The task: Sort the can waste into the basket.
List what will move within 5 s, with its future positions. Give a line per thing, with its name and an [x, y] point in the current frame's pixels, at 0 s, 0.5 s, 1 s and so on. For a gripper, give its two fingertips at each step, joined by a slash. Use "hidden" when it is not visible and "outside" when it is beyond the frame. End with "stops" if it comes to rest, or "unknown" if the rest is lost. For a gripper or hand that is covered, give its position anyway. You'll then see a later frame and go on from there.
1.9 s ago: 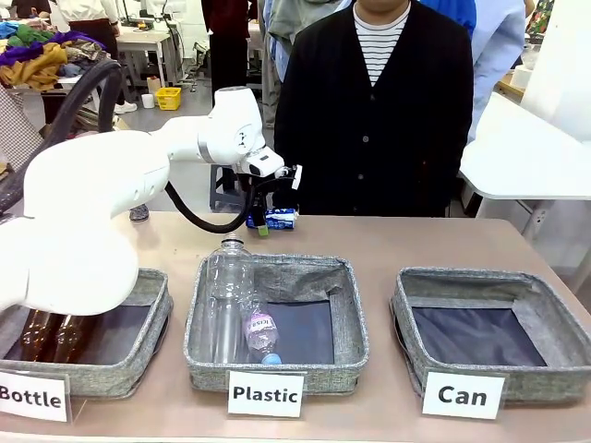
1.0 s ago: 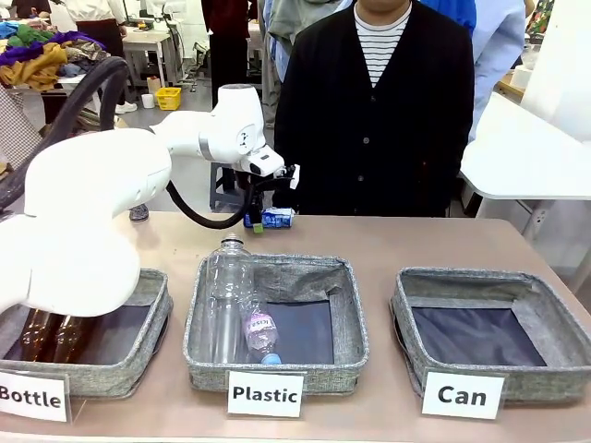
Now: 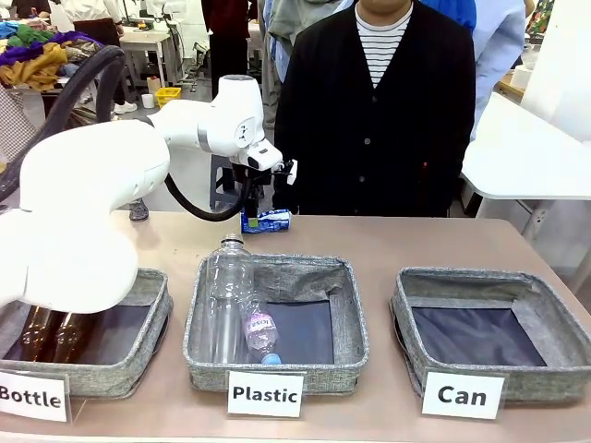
blue Pocari Sweat can: [266, 221] [266, 221] [266, 221] [267, 221] [266, 200] [257, 152] [237, 99] [221, 126] [202, 168] [234, 154] [430, 218]
robot's left gripper: [251, 225]/[253, 209] [251, 229]/[253, 213] [251, 235]/[253, 223] [252, 233]/[253, 231] [252, 233]/[253, 230] [242, 167]/[244, 164] [210, 116]/[214, 114] [203, 153]/[206, 150] [188, 196]/[191, 192] [218, 185]/[221, 180] [414, 262]/[416, 257]

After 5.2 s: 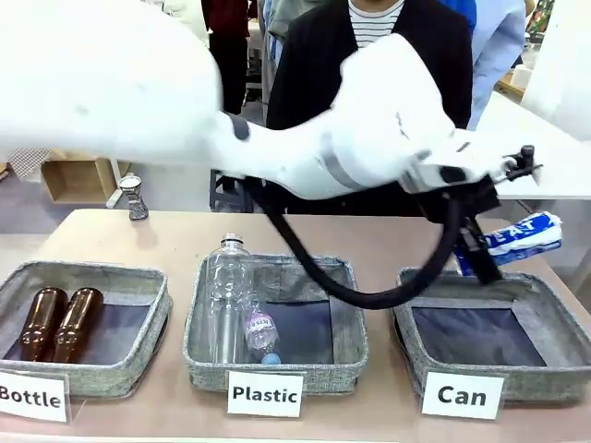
blue Pocari Sweat can: [509, 244] [519, 241] [513, 258] [472, 318] [455, 340] stops
robot's left gripper: [465, 270]/[464, 265] [482, 268]/[480, 263] [480, 279]/[469, 252] [480, 279]/[470, 254] [478, 252]/[460, 227] [374, 148]/[350, 160] [196, 143]/[191, 170] [101, 162]/[108, 195] [132, 177]/[134, 206] [130, 169]/[129, 198] [119, 166]/[113, 172]
robot's right gripper: outside outside outside outside outside outside [519, 227]/[529, 183] [497, 228]/[509, 183] stops

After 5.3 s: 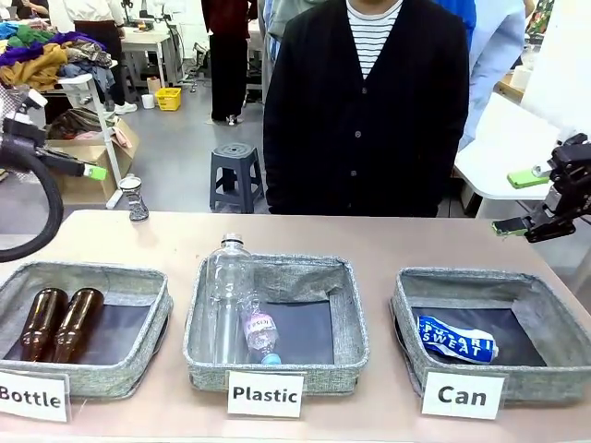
dented black and silver can: [135, 198] [135, 198] [135, 198] [135, 198] [135, 198] [135, 198] [135, 198] [136, 198] [134, 189] [99, 213] [79, 234]
robot's left gripper: [108, 177]/[100, 170] [107, 188]/[96, 172] [106, 189]/[96, 174] [105, 212]/[101, 194] [124, 210]/[122, 194] [130, 207]/[127, 193] [141, 208]/[140, 194] [152, 199]/[152, 197] [153, 195]/[154, 190] [134, 207]/[134, 207] [81, 270]/[81, 270]

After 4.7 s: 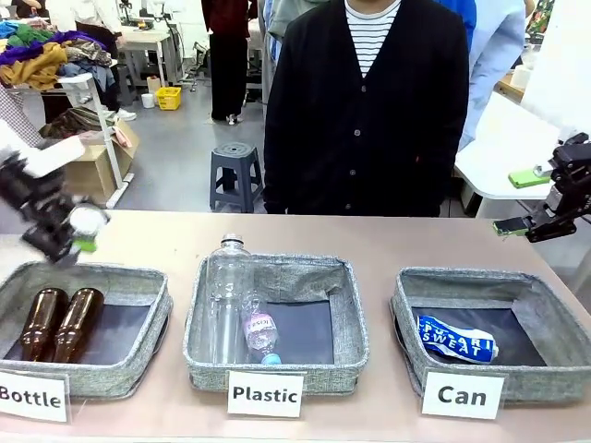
blue Pocari Sweat can: [455, 340] [455, 340] [455, 340] [455, 340] [455, 340] [455, 340] [455, 340] [455, 340] [452, 331] stops
dented black and silver can: [78, 233] [80, 235] [114, 239] [278, 250] [442, 262] [495, 267] [496, 268] [505, 276] [504, 330] [506, 353] [508, 357]
robot's left gripper: [106, 248]/[106, 248] [84, 271]/[84, 271] [143, 234]/[143, 234] [322, 196]/[322, 196] [464, 256]/[464, 256] [496, 277]/[496, 277] [498, 283]/[493, 272] [505, 286]/[499, 272] [493, 270]/[484, 244] [391, 218]/[381, 196] [247, 166]/[242, 162]
robot's right gripper: [494, 227]/[507, 181] [493, 227]/[507, 181] [535, 238]/[534, 196] outside outside outside outside outside outside outside [510, 196]/[499, 172]

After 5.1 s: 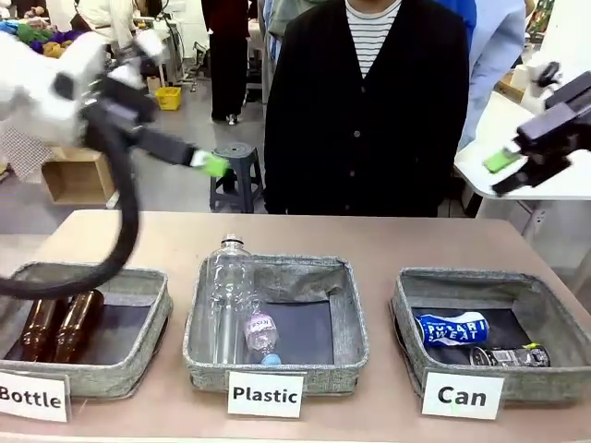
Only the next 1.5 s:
robot's left gripper: [212, 167]/[208, 167] [80, 152]/[94, 173] [106, 158]/[115, 174] [102, 159]/[111, 175]
robot's right gripper: [488, 192]/[480, 166] [436, 203]/[431, 172] [439, 196]/[435, 164] [439, 197]/[434, 165]

